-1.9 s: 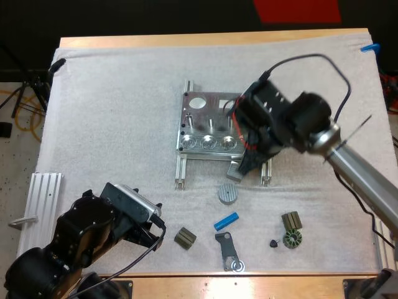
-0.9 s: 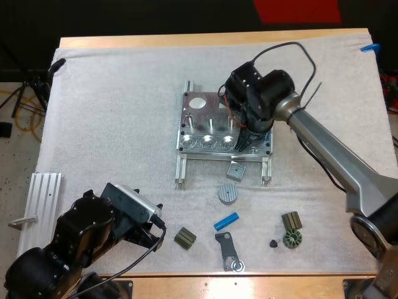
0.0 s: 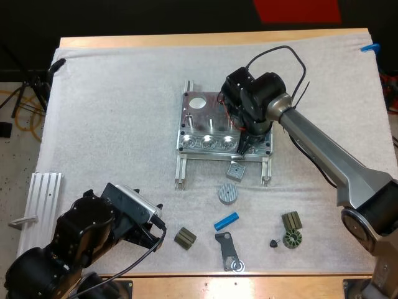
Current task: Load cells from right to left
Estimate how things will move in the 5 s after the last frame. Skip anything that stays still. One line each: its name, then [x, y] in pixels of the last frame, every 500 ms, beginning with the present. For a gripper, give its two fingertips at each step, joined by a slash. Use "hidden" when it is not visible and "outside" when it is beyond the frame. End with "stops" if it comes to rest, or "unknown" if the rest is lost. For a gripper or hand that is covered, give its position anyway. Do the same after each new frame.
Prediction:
robot's right gripper: [257, 133]/[259, 125] [255, 135]/[257, 127] [254, 135]/[256, 126] [254, 134]/[256, 126] [254, 136]/[257, 127] [253, 134]/[256, 125] [250, 130]/[252, 122] [252, 130]/[255, 122] [253, 131]/[256, 122] [248, 131]/[254, 116] [254, 121]/[260, 106]

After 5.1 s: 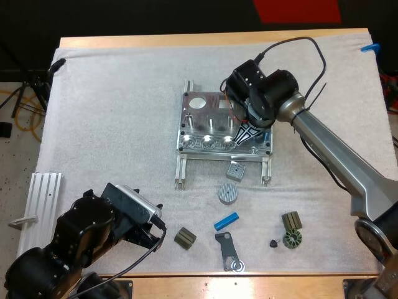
robot's left gripper: [140, 193]/[163, 204] [141, 192]/[164, 206] [144, 194]/[166, 209] [144, 194]/[166, 209] [144, 194]/[166, 209] [145, 192]/[167, 208] [159, 186]/[179, 204] [173, 183]/[190, 202] [195, 202]/[208, 225] [212, 209]/[224, 229] [213, 209]/[225, 230]
robot's right gripper: [255, 124]/[262, 109] [258, 131]/[267, 116] [264, 144]/[274, 128] [285, 166]/[296, 150] [311, 204]/[322, 188] [314, 221]/[325, 206] [316, 222]/[328, 208] [318, 226]/[330, 213] [313, 234]/[325, 222] [309, 229]/[321, 217] [307, 231]/[324, 214]

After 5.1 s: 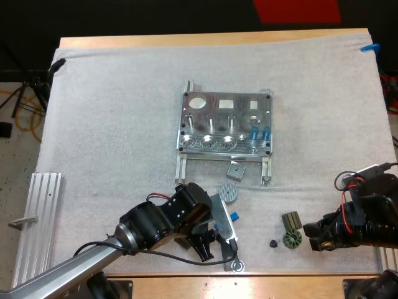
blue cylindrical battery cell: [226, 221] [226, 221] [226, 221] [226, 221] [226, 221] [226, 221] [226, 221] [226, 221] hidden [233, 215] [236, 215]
robot's left gripper: [213, 209]/[225, 230] [214, 210]/[226, 230] [213, 212]/[225, 232] [219, 213]/[231, 231] [222, 210]/[235, 228] [224, 212]/[232, 224] [224, 218]/[231, 228] [225, 215]/[230, 223] [226, 207]/[230, 216] [229, 214]/[232, 225] [229, 214]/[233, 225]
robot's right gripper: [307, 231]/[324, 214] [307, 231]/[324, 214] [307, 231]/[324, 214] [307, 231]/[324, 214] [307, 231]/[323, 214] [307, 231]/[323, 214] [306, 230]/[323, 213] [305, 228]/[322, 211] [288, 218]/[303, 201] [258, 212]/[270, 197] [250, 212]/[262, 200]

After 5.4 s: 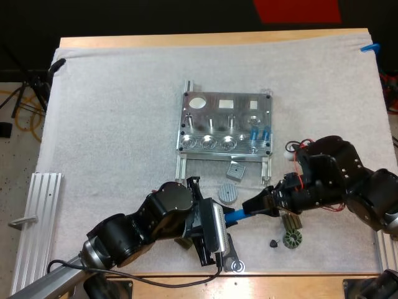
blue cylindrical battery cell: [238, 215] [241, 212] [243, 211] [246, 209] [249, 208] [257, 205] [267, 195] [267, 174] [262, 159] hidden hidden
robot's left gripper: [237, 211]/[241, 222] [240, 208]/[244, 219] [241, 208]/[244, 218] [241, 207]/[244, 219] [231, 207]/[244, 235] [211, 195]/[229, 222] [185, 189]/[209, 208] [167, 189]/[193, 199] [163, 191]/[190, 201] stops
robot's right gripper: [246, 208]/[258, 197] [244, 207]/[255, 197] [247, 205]/[251, 201] [247, 205]/[251, 201] [250, 203]/[254, 198] [260, 203]/[265, 196] [269, 194]/[275, 187] [269, 173]/[274, 166] [258, 143]/[264, 135] [250, 128]/[255, 120] [245, 130]/[249, 122]

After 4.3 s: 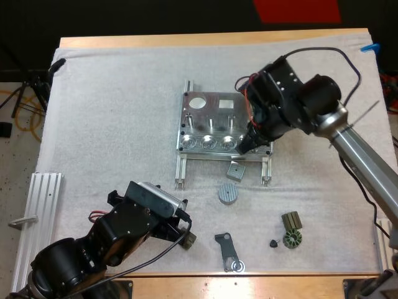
robot's right gripper: [251, 132]/[256, 124] [246, 129]/[250, 121] [241, 128]/[245, 120] [242, 130]/[245, 122] [240, 131]/[243, 124] [240, 130]/[243, 123] [239, 128]/[242, 120] [237, 128]/[240, 121] [235, 128]/[239, 121] [238, 128]/[242, 120] [240, 128]/[244, 121]

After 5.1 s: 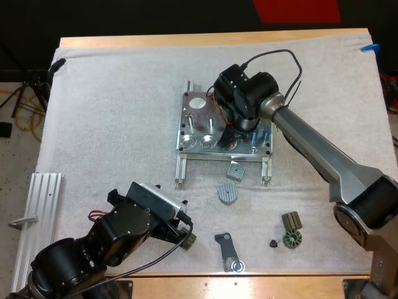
robot's left gripper: [163, 191]/[189, 201] [163, 191]/[189, 201] [163, 191]/[189, 201] [163, 191]/[189, 201] [163, 189]/[189, 203] [170, 175]/[193, 197] [150, 155]/[173, 176] [98, 148]/[129, 161] [51, 189]/[90, 195] [47, 224]/[85, 226] [66, 224]/[99, 225]
robot's right gripper: [240, 128]/[244, 121] [238, 122]/[246, 106] [243, 122]/[251, 106] [245, 129]/[253, 113] [256, 128]/[268, 112] [296, 120]/[312, 105] [351, 147]/[373, 133] [375, 171]/outside [392, 205]/outside [375, 209]/outside [363, 204]/[387, 195]

